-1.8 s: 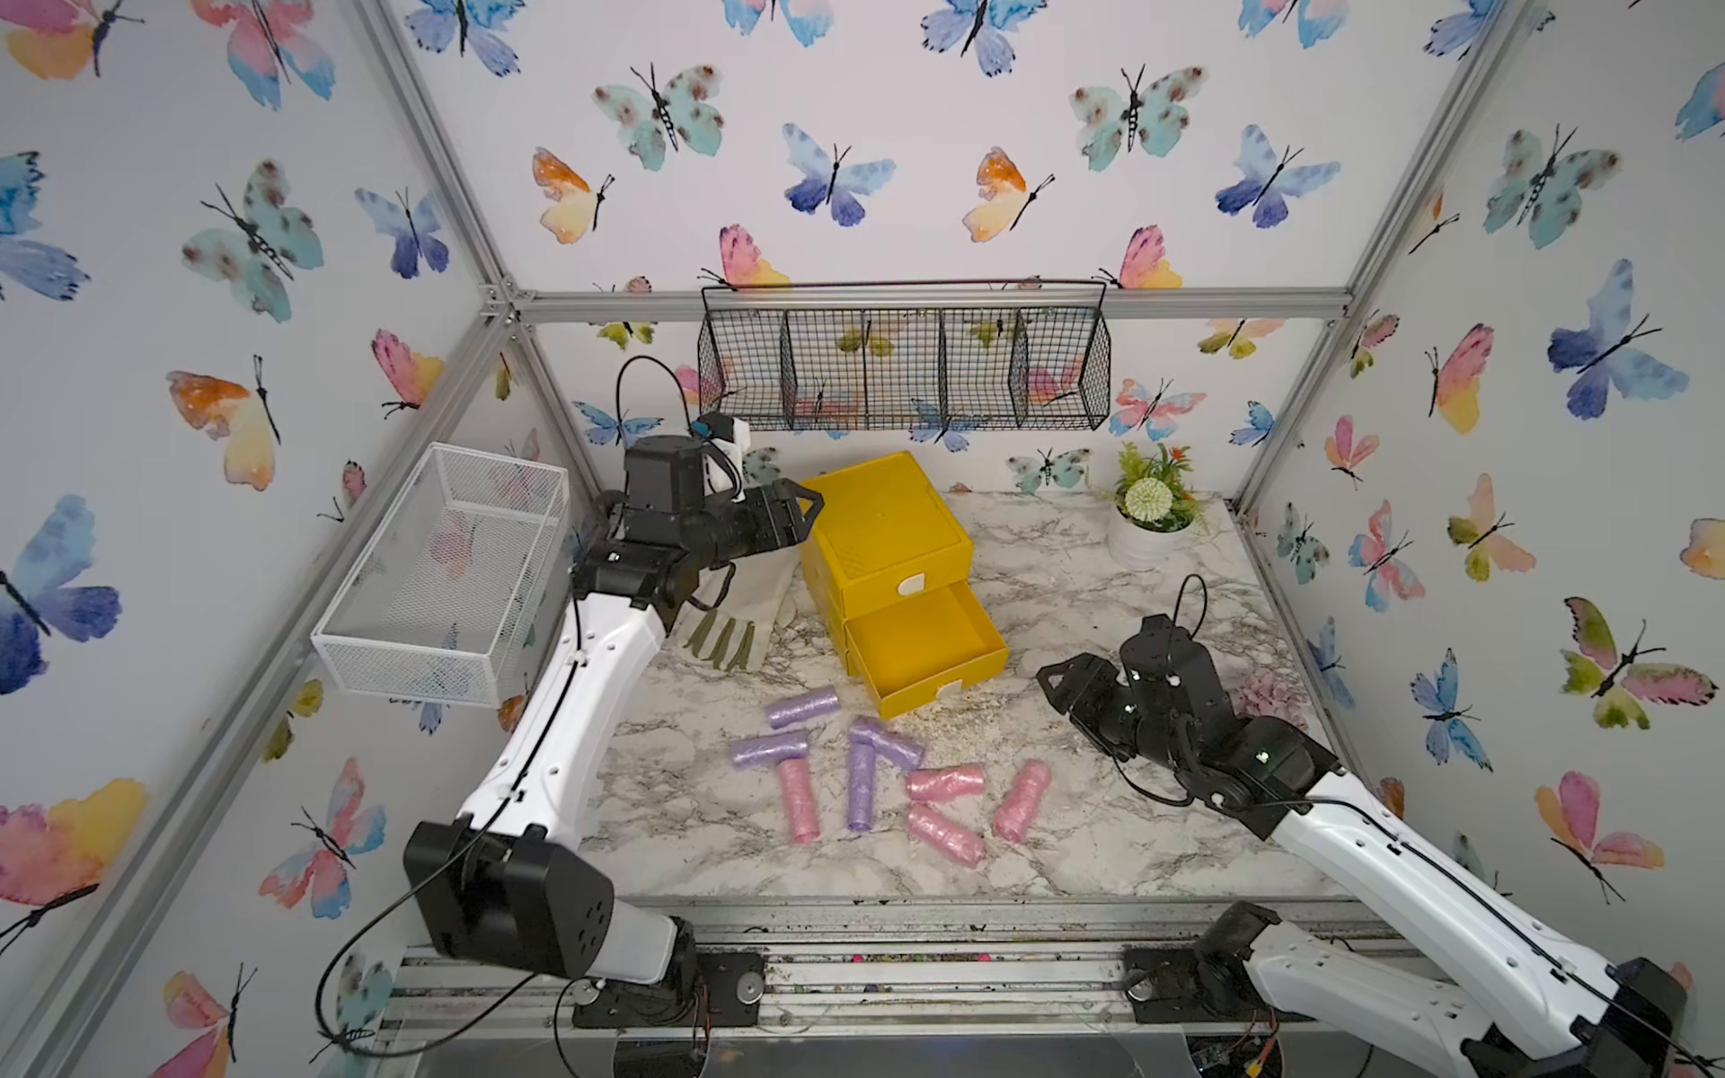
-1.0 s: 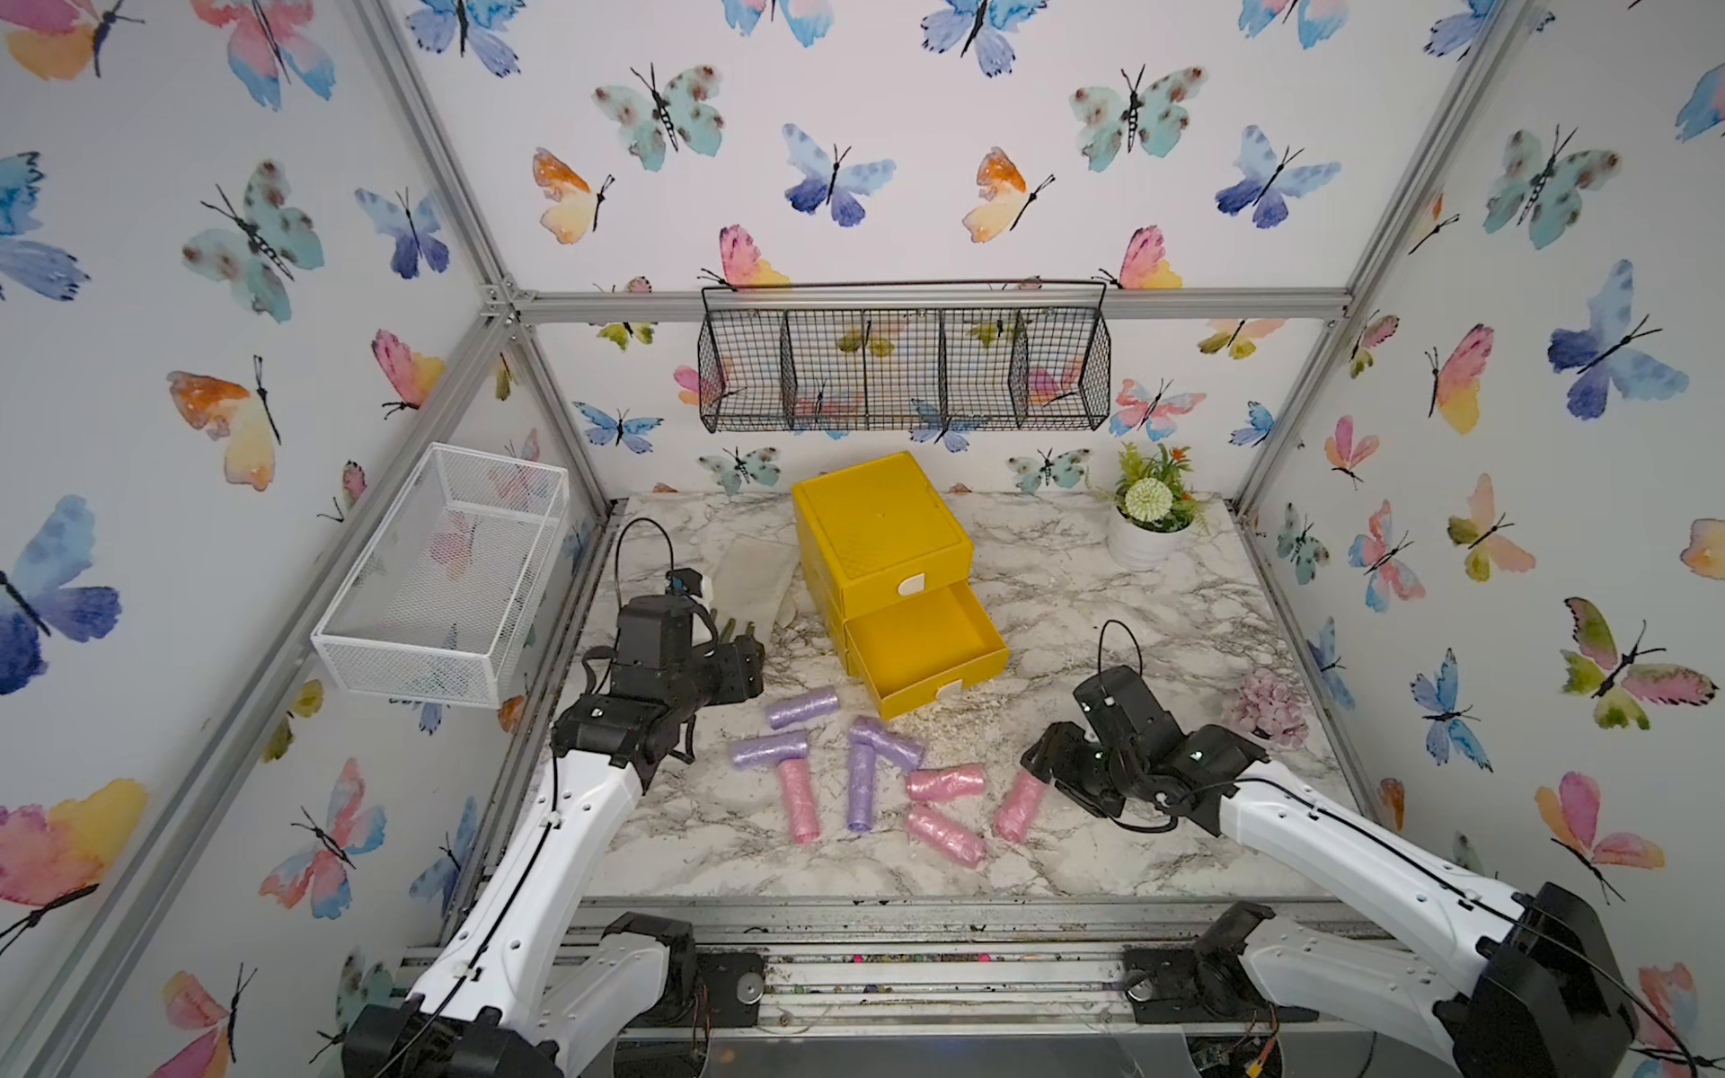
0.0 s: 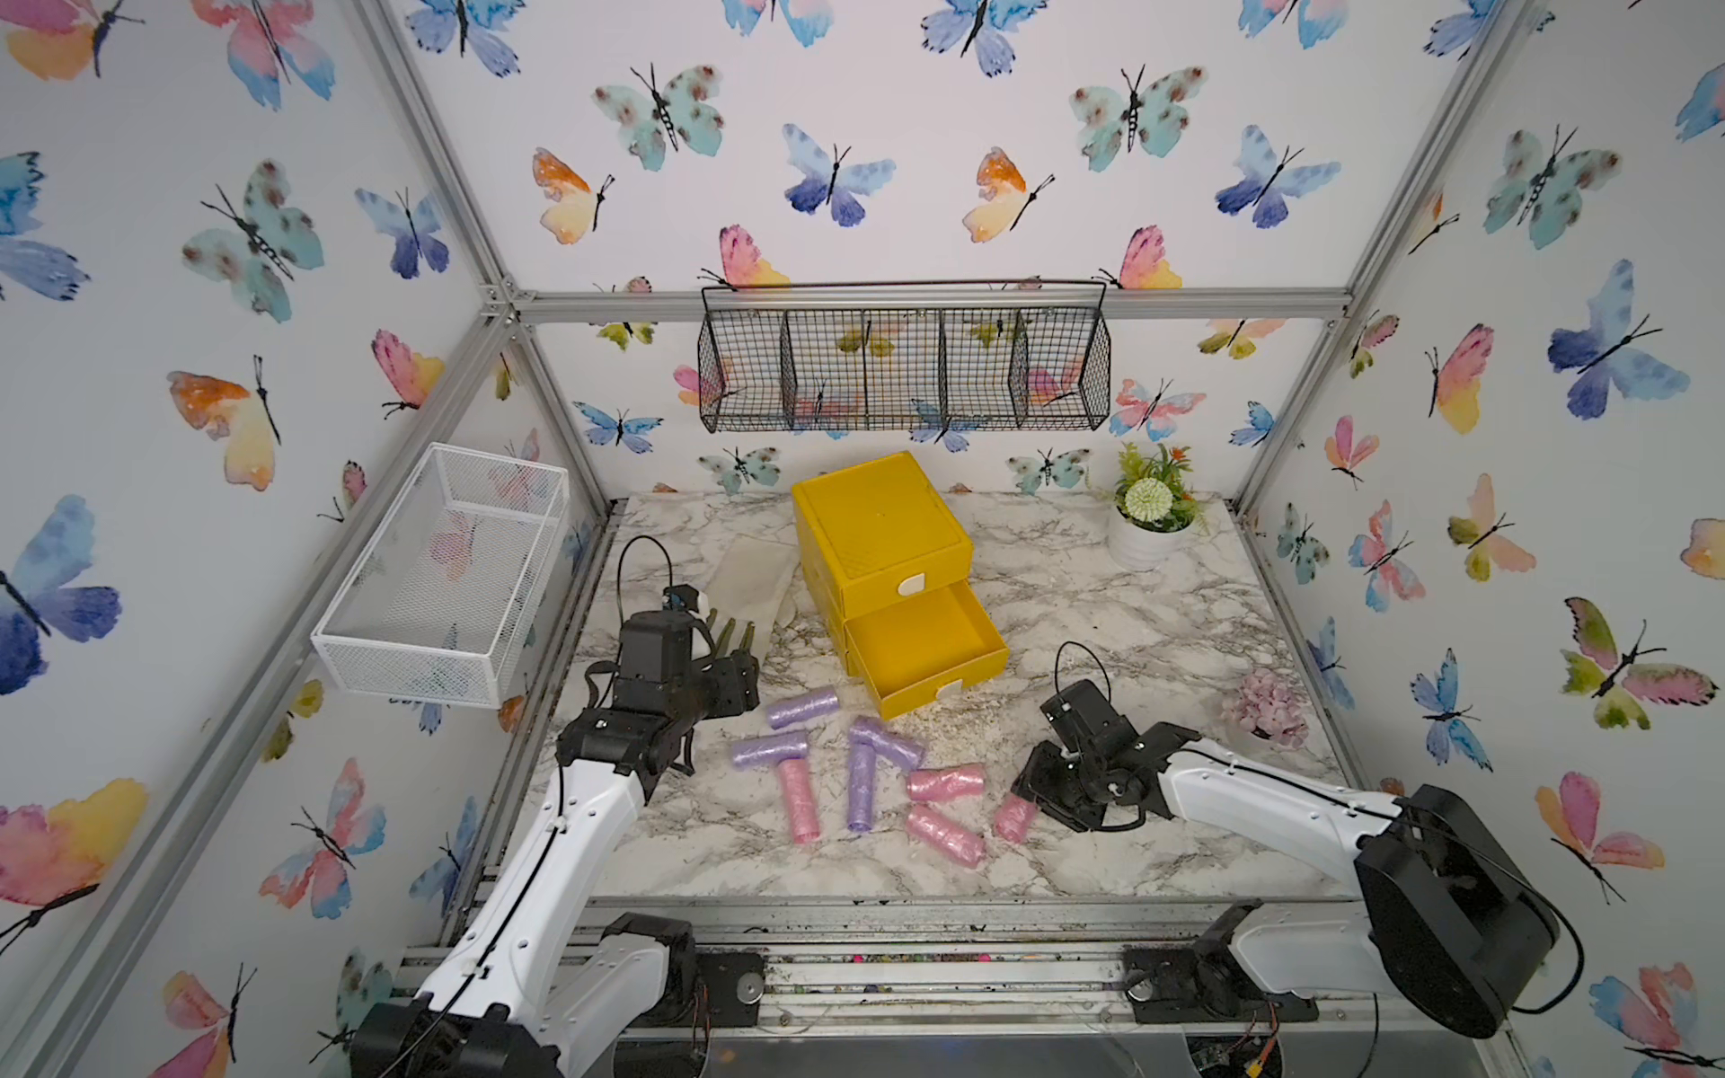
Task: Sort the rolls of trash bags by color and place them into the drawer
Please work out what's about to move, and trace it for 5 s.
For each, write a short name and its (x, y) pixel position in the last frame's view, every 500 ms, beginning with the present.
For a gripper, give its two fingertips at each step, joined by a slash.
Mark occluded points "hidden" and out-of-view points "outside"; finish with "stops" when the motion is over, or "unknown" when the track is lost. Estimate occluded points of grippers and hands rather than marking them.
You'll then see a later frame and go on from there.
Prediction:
pink trash bag roll: (1019, 798) (1021, 800) (993, 736) (958, 664) (929, 631) stops
left gripper: (752, 706)/(755, 666) (752, 706)/(755, 666) (751, 706)/(753, 666) (749, 706)/(752, 666) (749, 706)/(752, 666) (749, 706)/(752, 666) (749, 706)/(752, 666) (749, 706)/(752, 666) (751, 709)/(753, 670) (755, 717)/(757, 679) (787, 803)/(825, 792)
right gripper: (1011, 790)/(1043, 811) (1015, 790)/(1041, 807) (992, 722)/(1015, 741) (960, 648)/(982, 670) (929, 618)/(950, 642) (925, 607)/(947, 632) (928, 595)/(951, 626) (931, 584)/(955, 621) (958, 591)/(980, 629) (1022, 625)/(1038, 660) (1070, 647)/(1081, 685)

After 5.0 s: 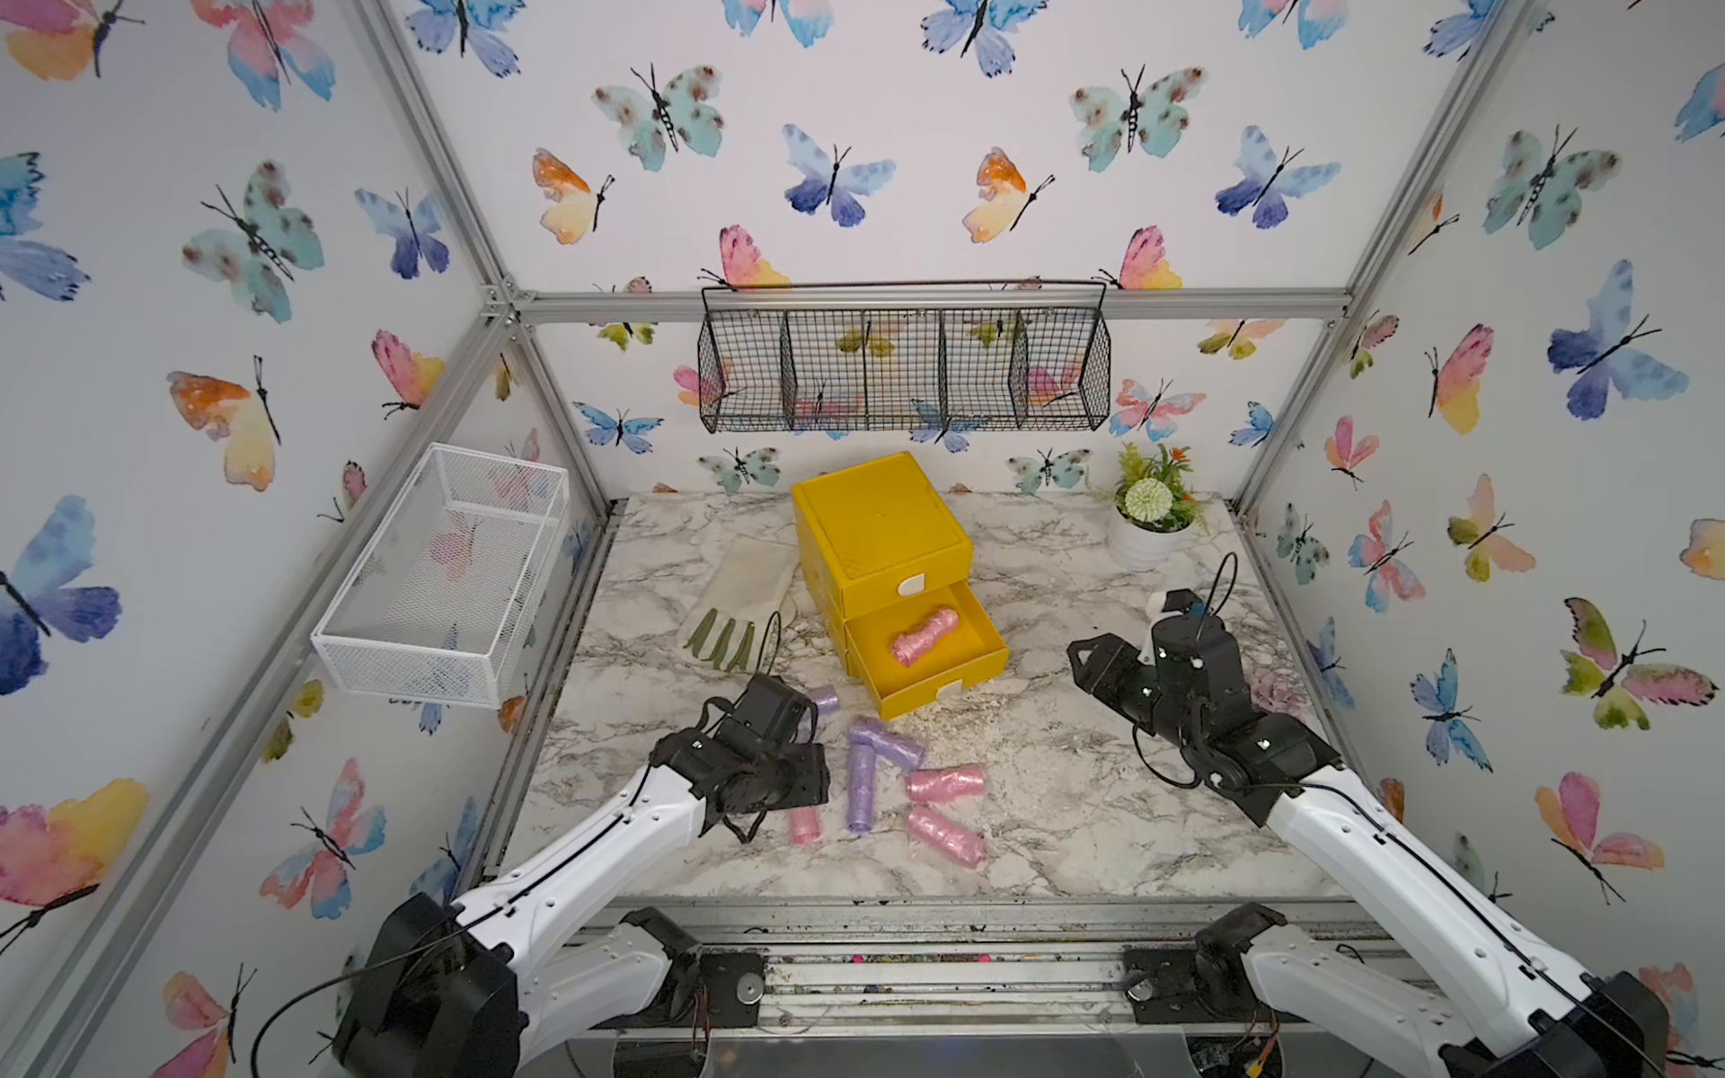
pink trash bag roll: (798, 798) (798, 798) (798, 798) (798, 798) (833, 731) (868, 665) (903, 598) (948, 601) hidden hidden hidden
left gripper: (787, 803)/(825, 792) (779, 811)/(819, 806) (779, 808)/(819, 803) (784, 806)/(817, 800) (818, 742)/(849, 741) (851, 678)/(881, 682) (884, 614)/(914, 623) (927, 610)/(954, 623) (941, 633)/(965, 647) (941, 642)/(961, 658) (940, 644)/(960, 661)
right gripper: (1070, 647)/(1081, 685) (1065, 658)/(1078, 693) (1059, 663)/(1073, 698) (1057, 663)/(1073, 698) (1058, 664)/(1075, 700) (1060, 665)/(1076, 702) (1062, 666)/(1078, 703) (1078, 675)/(1092, 712) (1083, 682)/(1097, 722) stops

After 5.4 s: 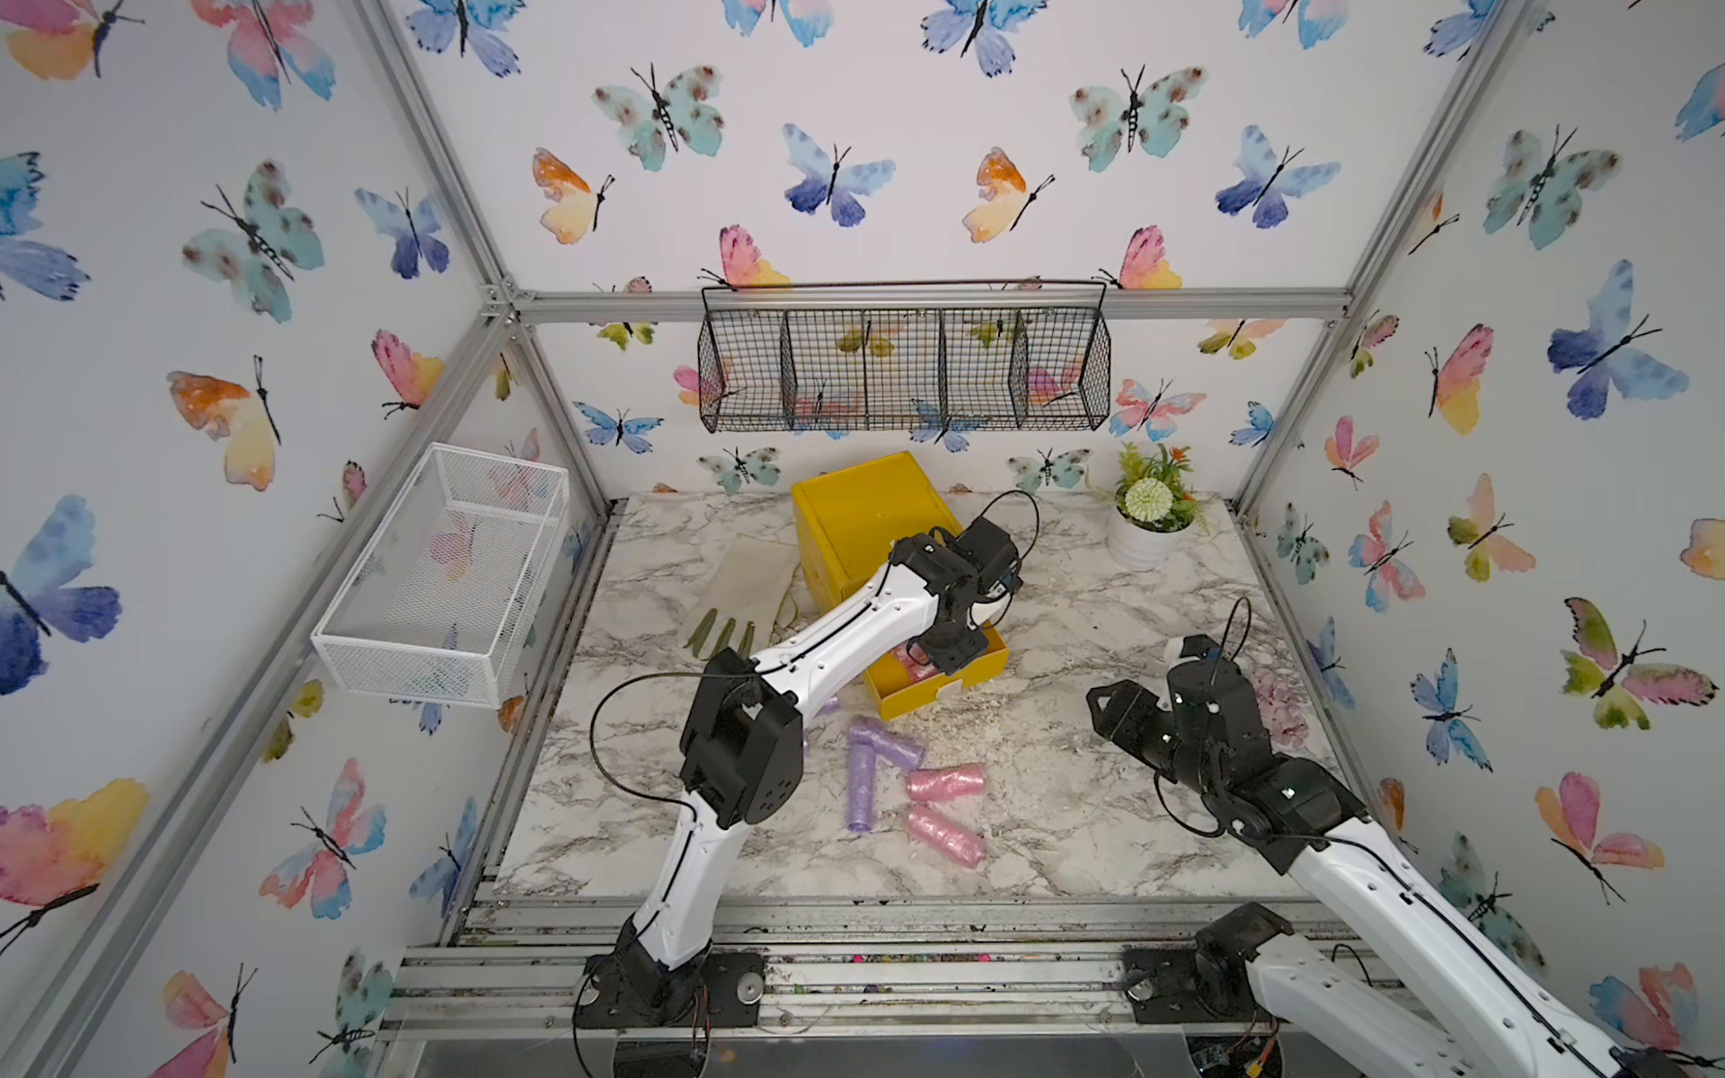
left gripper: (938, 644)/(962, 663) (938, 631)/(968, 647) (864, 660)/(882, 651) (790, 689)/(797, 656) (762, 703)/(765, 660) stops
right gripper: (1086, 693)/(1100, 730) (1083, 693)/(1097, 730) (1049, 711)/(1067, 746) (1014, 729)/(1036, 762) (985, 758)/(998, 789) (961, 796)/(953, 824) (953, 815)/(934, 842) (956, 822)/(933, 849) (957, 823)/(934, 848) (955, 825)/(934, 846) (955, 797)/(933, 814)

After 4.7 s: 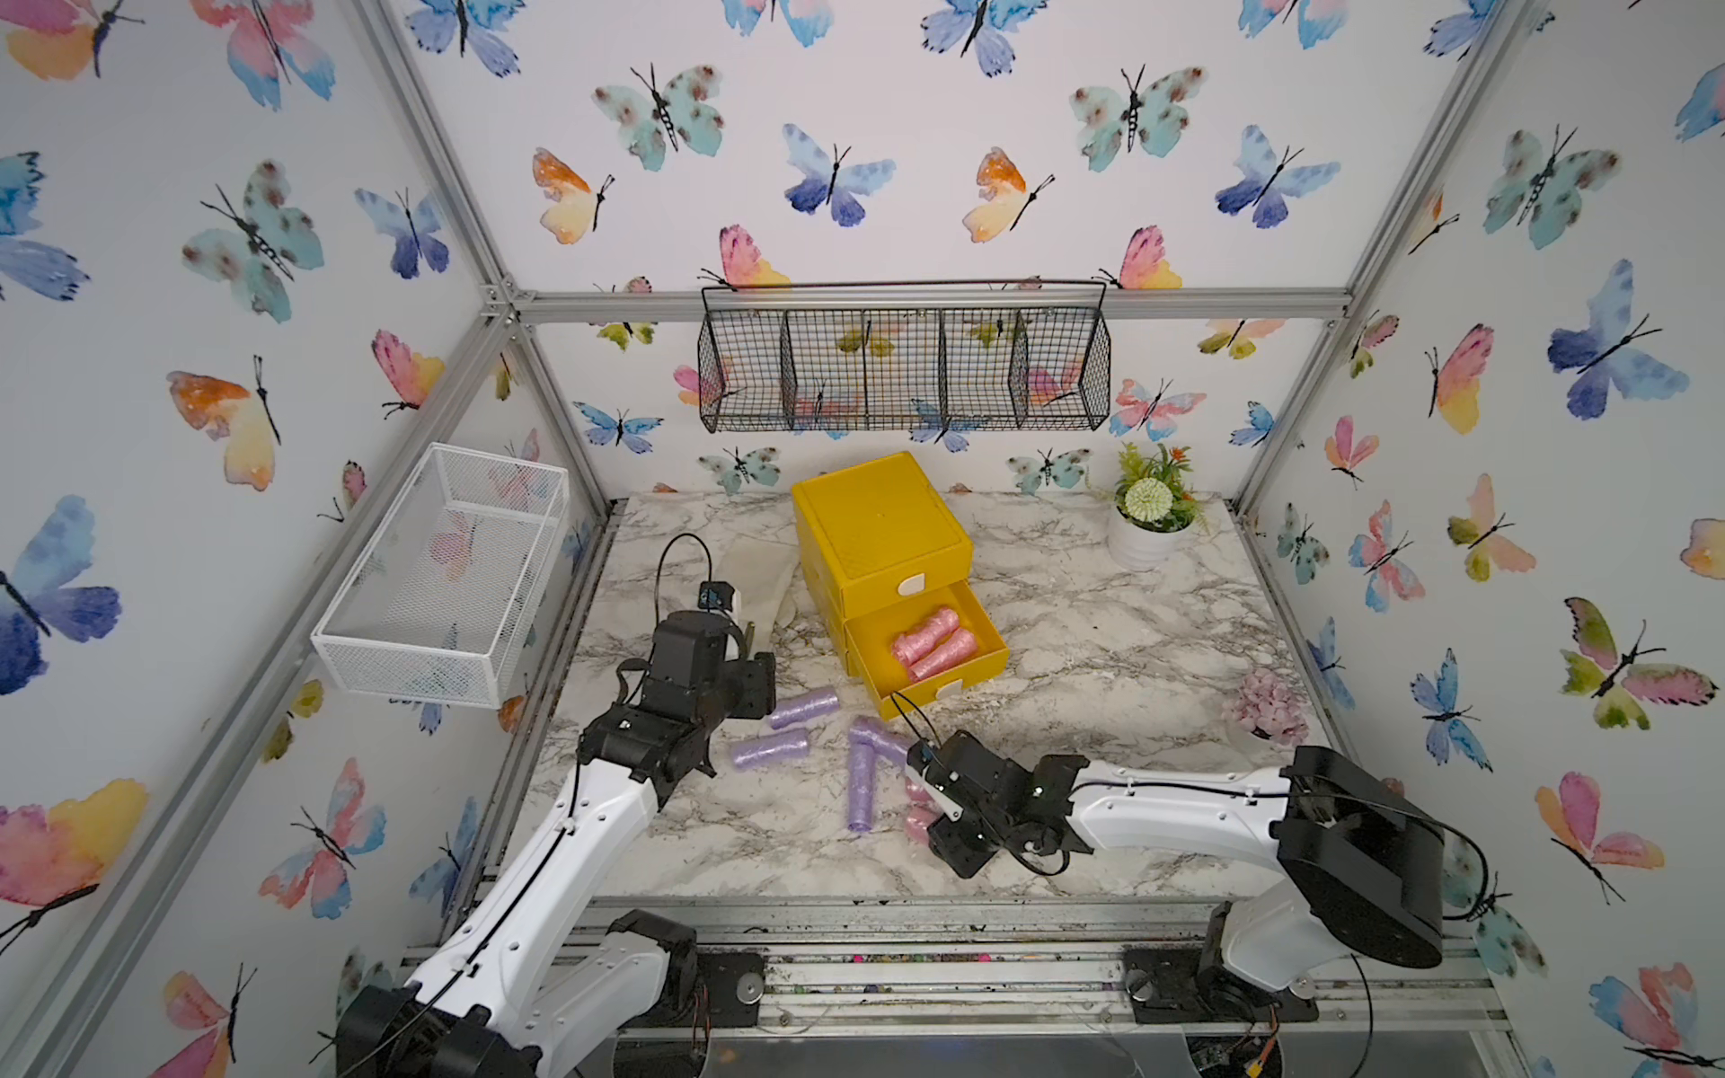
pink trash bag roll: (941, 835) (941, 783) (941, 731) (960, 666) (955, 637) (933, 628) (923, 619) (921, 616) (917, 612) stops
right gripper: (954, 827)/(933, 846) (955, 776)/(933, 792) (956, 725)/(933, 738) (974, 662)/(951, 672) (969, 631)/(949, 642) (947, 618)/(928, 628) (939, 605)/(921, 617) (934, 603)/(918, 617) (928, 598)/(916, 617) (919, 592)/(917, 617) (913, 589)/(920, 619)

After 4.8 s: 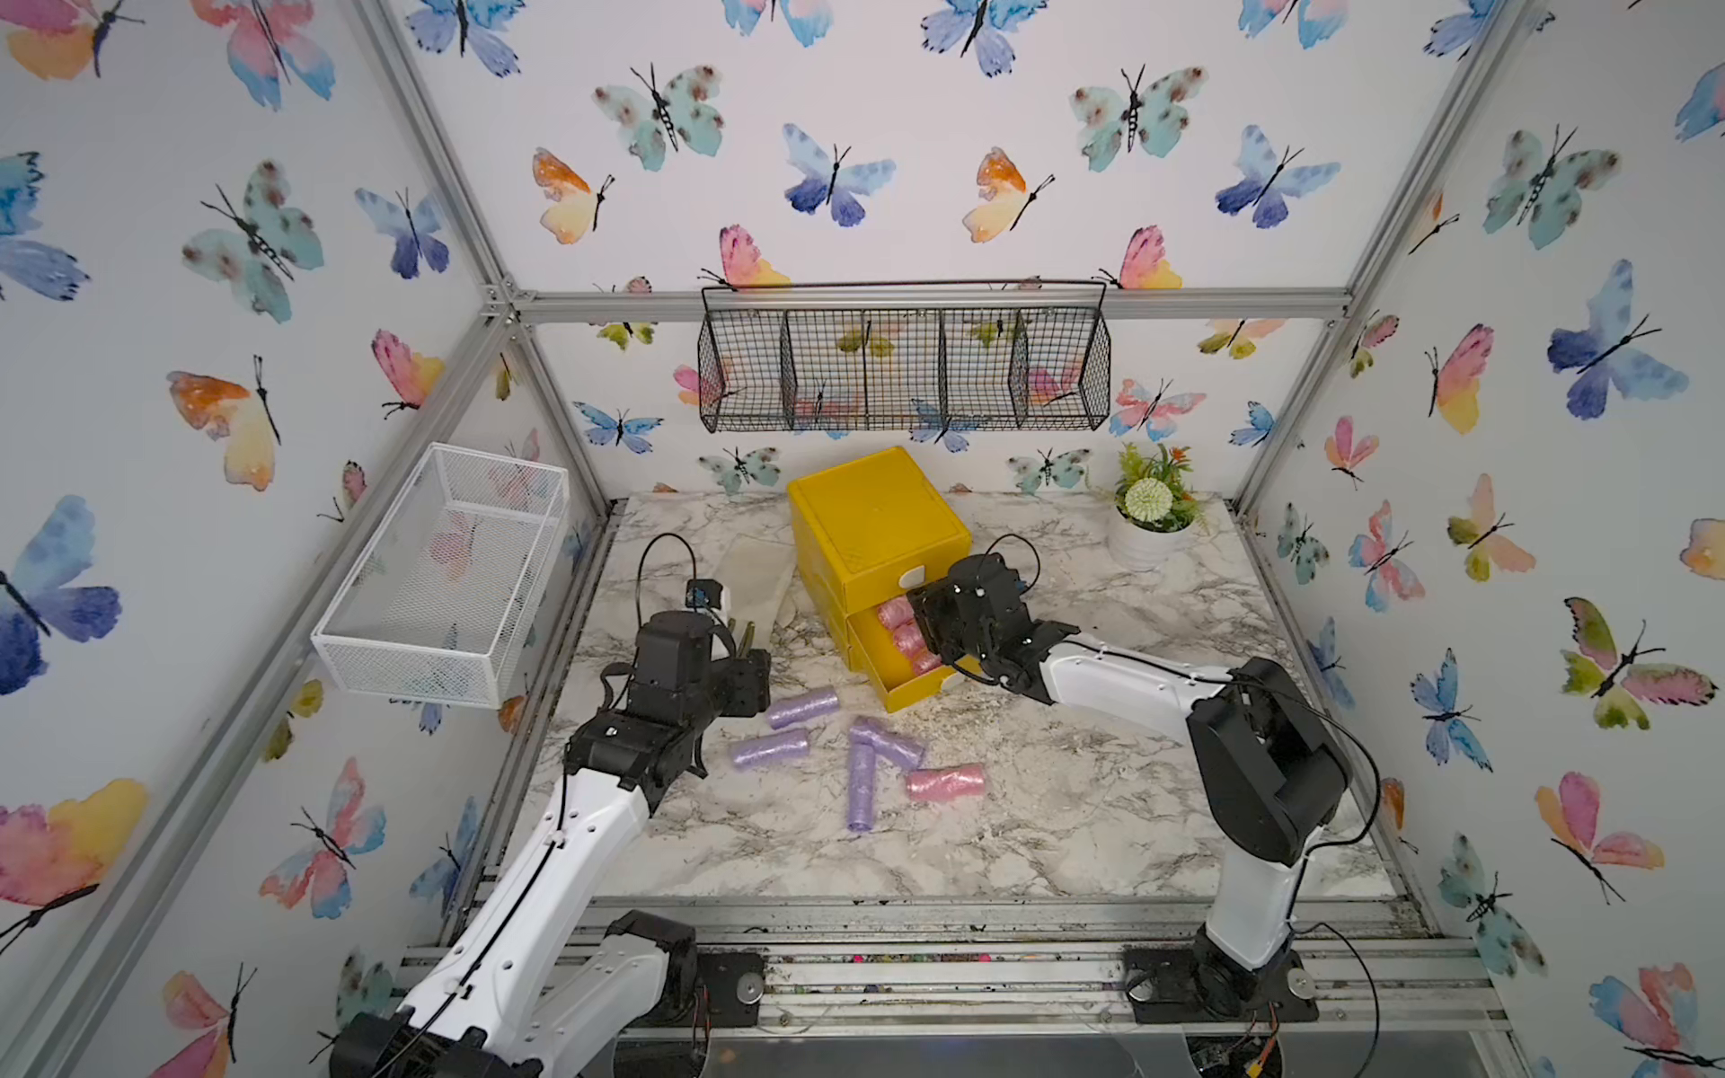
left gripper: (765, 706)/(768, 660) (764, 706)/(766, 660) (763, 706)/(765, 660) (765, 704)/(768, 658) (780, 673)/(783, 630) (835, 672)/(834, 635) (928, 775)/(918, 740) (963, 812)/(950, 775) (957, 803)/(947, 768) (957, 800)/(949, 768) (959, 778)/(947, 751)
right gripper: (914, 590)/(919, 617) (912, 587)/(922, 621) (918, 583)/(933, 622) (952, 595)/(970, 634) (984, 646)/(1002, 682) (1011, 698)/(1027, 731) (1065, 717)/(1075, 752) (1092, 730)/(1097, 765) stops

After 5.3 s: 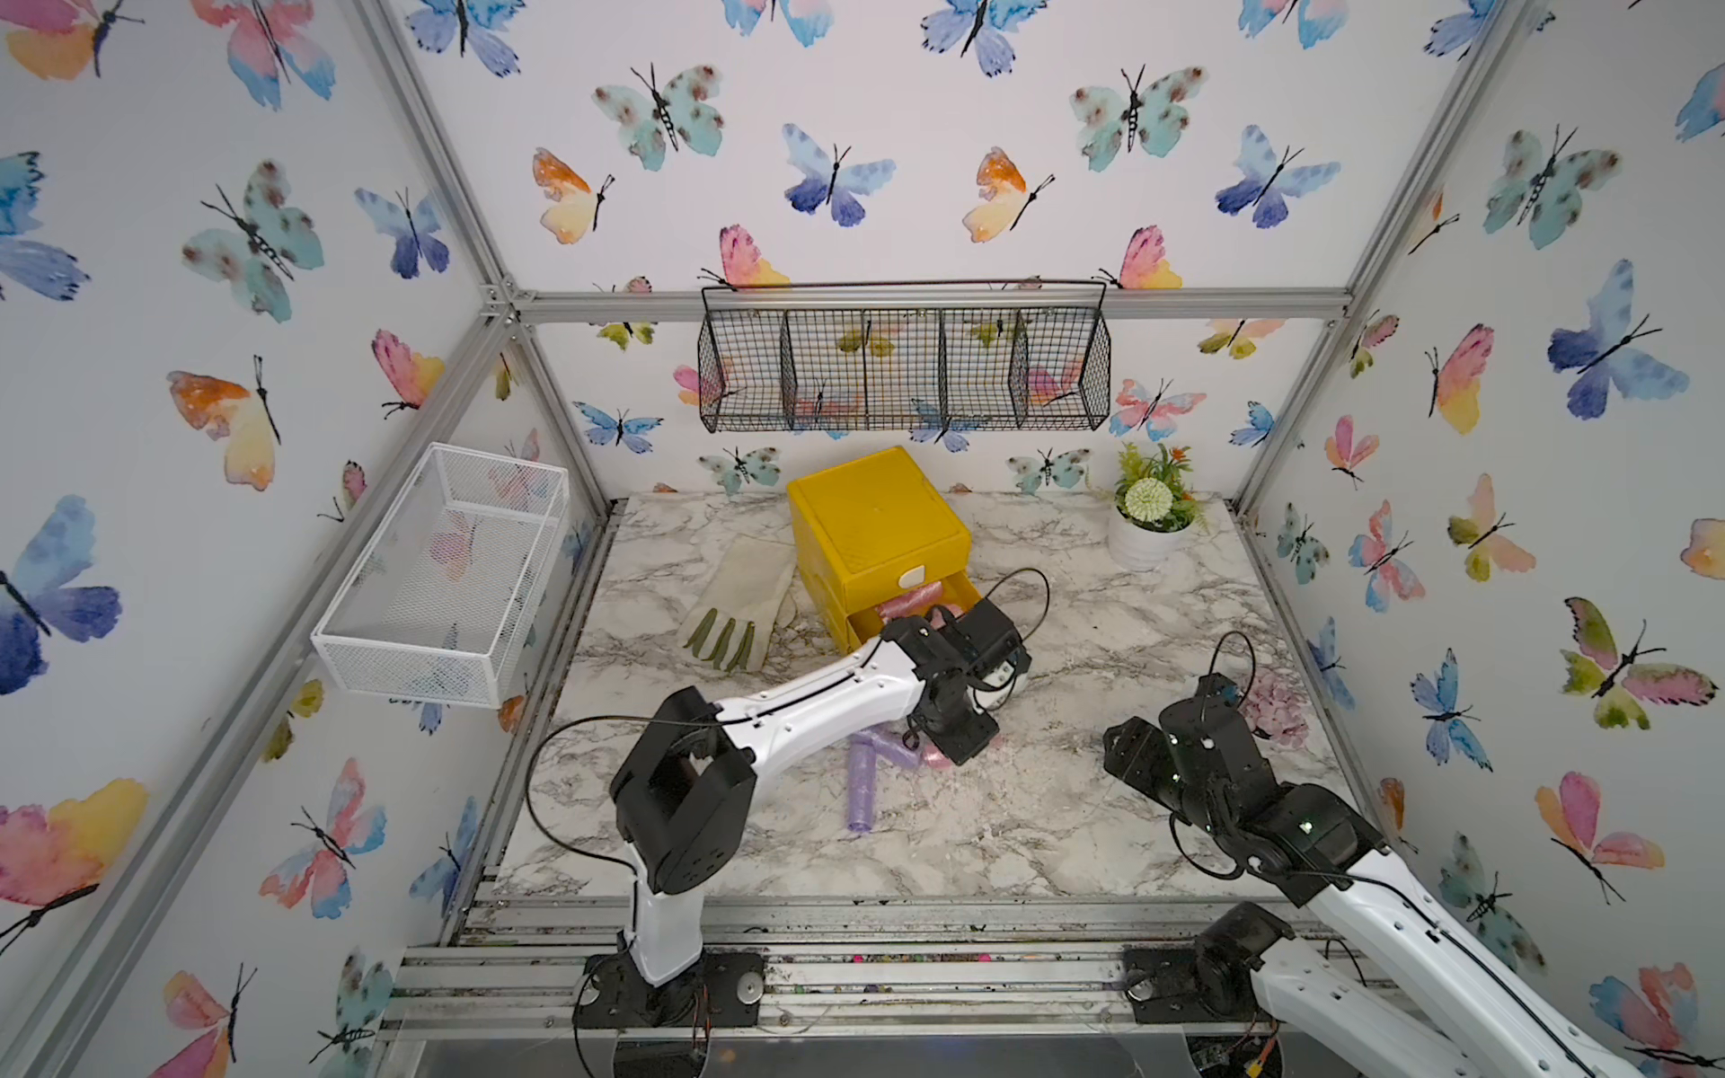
pink trash bag roll: (946, 738) (908, 652) (890, 642) (876, 633) (880, 646) stops
left gripper: (962, 749)/(943, 725) (900, 655)/(927, 641) (882, 649)/(909, 634) (868, 644)/(895, 628) (870, 655)/(897, 641) (873, 662)/(900, 646) (869, 663)/(902, 645) (865, 632)/(901, 613) (838, 558)/(858, 534) (808, 490)/(803, 458) (819, 501)/(814, 469)
right gripper: (1105, 733)/(1108, 768) (1108, 733)/(1111, 768) (1108, 733)/(1111, 768) (1108, 733)/(1111, 768) (1108, 733)/(1111, 768) (1108, 733)/(1111, 770) (1106, 735)/(1111, 773) (1097, 731)/(1104, 769) (1066, 719)/(1079, 756) (1019, 701)/(1041, 736) (1008, 693)/(1030, 728)

